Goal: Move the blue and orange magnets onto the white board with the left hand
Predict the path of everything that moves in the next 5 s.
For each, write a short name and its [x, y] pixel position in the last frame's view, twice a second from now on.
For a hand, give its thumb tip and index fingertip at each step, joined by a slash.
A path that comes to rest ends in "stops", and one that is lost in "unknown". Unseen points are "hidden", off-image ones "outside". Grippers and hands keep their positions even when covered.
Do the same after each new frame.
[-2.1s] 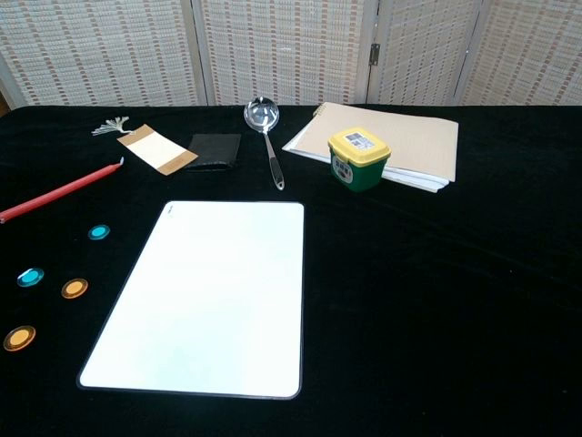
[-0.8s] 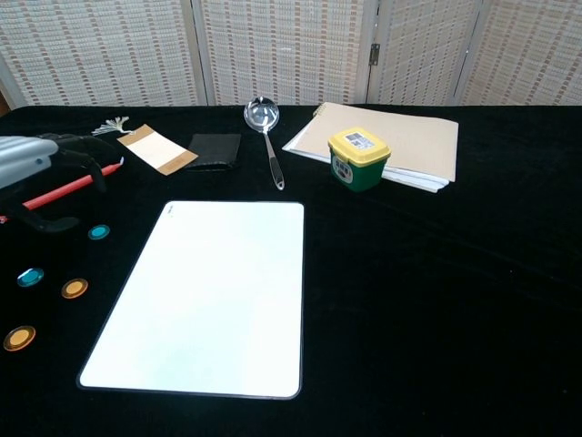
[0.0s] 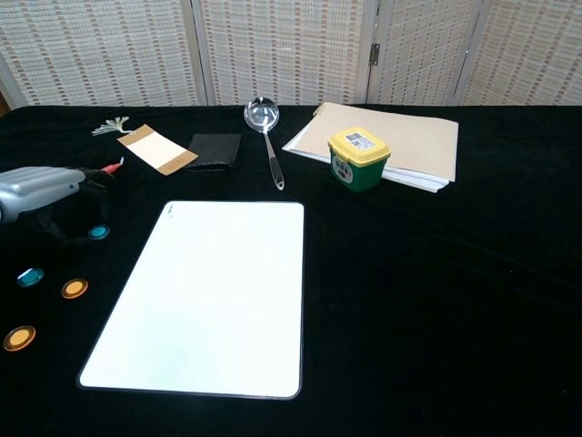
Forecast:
blue round magnet: [99, 232] [98, 233] [98, 234] [106, 231] [147, 225] [182, 240] stops
blue round magnet: [30, 277] [30, 277] [30, 277] [30, 277] [30, 277] [30, 277] [30, 277] [30, 277] [31, 277] [35, 274] [63, 258]
left robot hand: [88, 239]/[105, 221] [89, 242]/[105, 225] [91, 242]/[104, 227] [99, 240]/[114, 226] [140, 233]/[156, 213] [150, 240]/[175, 210] [67, 251]/[87, 230] [29, 281]/[50, 259] [22, 287]/[42, 267] [26, 284]/[42, 267] [54, 269]/[71, 250]

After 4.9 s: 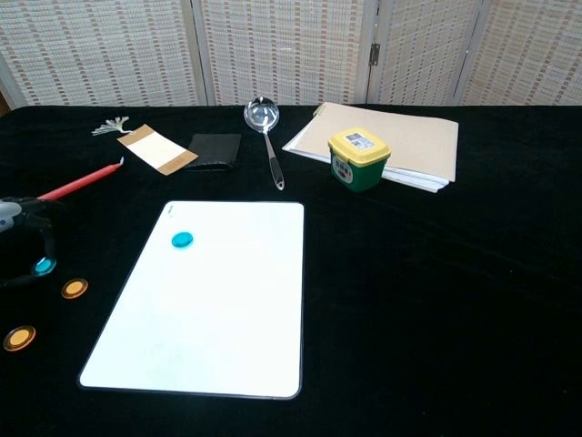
blue round magnet: [44, 267] [143, 222] [202, 228] [223, 241] stops
orange round magnet: [75, 289] [75, 289] [75, 289] [75, 289] [75, 289] [75, 289] [75, 289] [75, 288] [75, 284] [115, 273] [151, 275]
left robot hand: [34, 278]/[51, 259] [135, 233]/[151, 216] [194, 238]/[209, 221] [214, 245]/[235, 223] [159, 241]/[179, 220] [94, 263]/[114, 242] [65, 293]/[85, 271] [67, 300]/[87, 277] [70, 296]/[87, 274] [111, 286]/[128, 265] [145, 286]/[164, 265]

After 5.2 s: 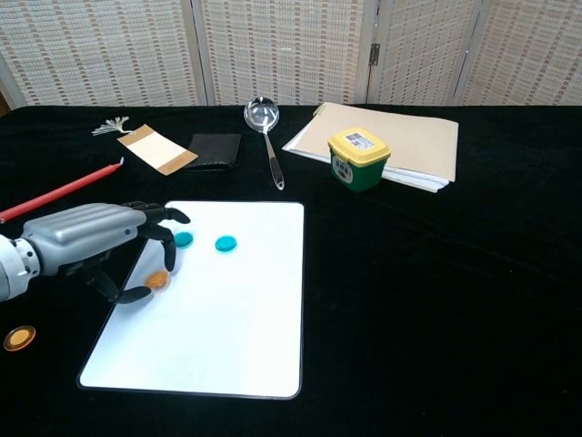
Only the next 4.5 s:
orange round magnet: [19, 338] [19, 338] [19, 338] [19, 338] [19, 338] [25, 333] [53, 306] [154, 274] [200, 277] [212, 284]
left robot hand: [149, 290]/[169, 269] [102, 287]/[133, 252] [39, 312]/[68, 279] [15, 338]/[44, 305] [6, 353]/[35, 323] [14, 348]/[40, 322] [45, 321]/[68, 295] [148, 288]/[167, 266] [194, 289]/[211, 269] [205, 286]/[242, 237]

